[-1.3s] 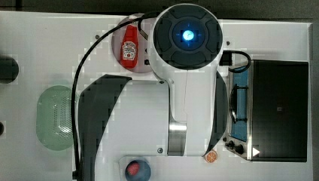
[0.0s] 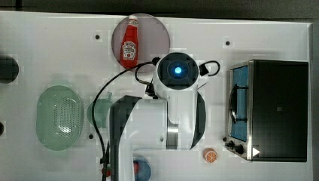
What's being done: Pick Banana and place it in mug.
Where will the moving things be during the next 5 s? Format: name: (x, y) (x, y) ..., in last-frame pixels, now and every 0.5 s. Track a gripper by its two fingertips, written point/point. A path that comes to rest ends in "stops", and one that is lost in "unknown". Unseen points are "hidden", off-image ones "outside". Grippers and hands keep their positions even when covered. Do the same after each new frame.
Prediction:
peeled yellow banana: hidden hidden hidden hidden hidden hidden hidden (109, 114) (101, 118) (102, 114) (102, 112)
gripper: (183, 101)/(157, 94) (184, 93)/(162, 96) (174, 110)/(156, 116) (169, 108)/(157, 112) (172, 106)/(165, 108) (185, 97)/(175, 99) (163, 100)/(151, 101) (111, 115)/(102, 115) (95, 121)/(86, 119) (105, 118)/(89, 113) (109, 110)/(86, 102)

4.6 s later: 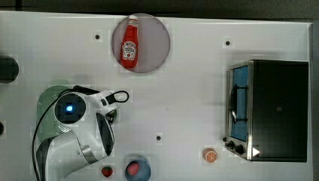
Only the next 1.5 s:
gripper: (107, 117)/(89, 112) (110, 106)/(86, 98) (135, 114)/(110, 100) (205, 114)/(179, 86)

